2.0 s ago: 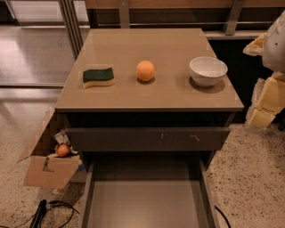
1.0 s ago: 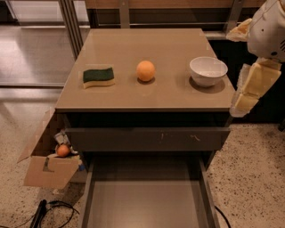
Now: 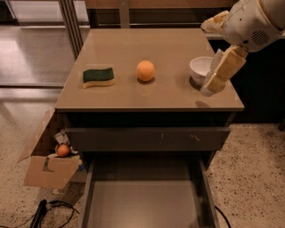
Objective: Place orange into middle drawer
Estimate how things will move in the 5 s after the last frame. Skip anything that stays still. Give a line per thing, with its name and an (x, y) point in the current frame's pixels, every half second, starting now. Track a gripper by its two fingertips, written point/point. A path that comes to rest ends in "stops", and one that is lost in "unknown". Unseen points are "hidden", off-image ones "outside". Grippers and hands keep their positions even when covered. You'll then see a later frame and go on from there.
robot gripper with padded fingers: (205, 93)/(202, 27) (190, 90)/(193, 27) (165, 86)/(173, 29) (150, 85)/(161, 32) (147, 85)/(159, 35) (142, 86)/(155, 41) (139, 89)/(151, 49) (137, 88)/(148, 53) (137, 86)/(146, 57) (138, 84)/(145, 61) (138, 81)/(143, 65)

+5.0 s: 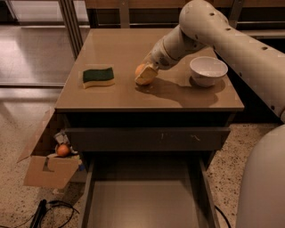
orange: (144, 74) (152, 71) (160, 67) (169, 68) (180, 78) (176, 110) (171, 141) (175, 156) (176, 162) (169, 170) (155, 188)
robot gripper with padded fingers: (138, 81)/(143, 65) (146, 79)/(151, 61) (155, 77)/(159, 57) (164, 79)/(168, 57) (174, 90)/(179, 65) (168, 121)/(173, 98) (162, 153)/(168, 130) (166, 166)/(172, 144) (167, 171)/(174, 150) (161, 179)/(167, 158) (149, 198)/(154, 178)

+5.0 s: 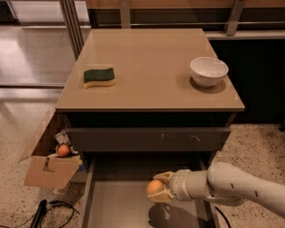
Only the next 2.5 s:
orange: (155, 188) (154, 192) (152, 196) (149, 197) (148, 195) (148, 195)
robot gripper with padded fingers: (149, 198)/(154, 178) (147, 202)/(152, 182) (145, 206)/(151, 186) (143, 206)/(149, 187) (141, 204)/(147, 185) (141, 204)/(147, 185)

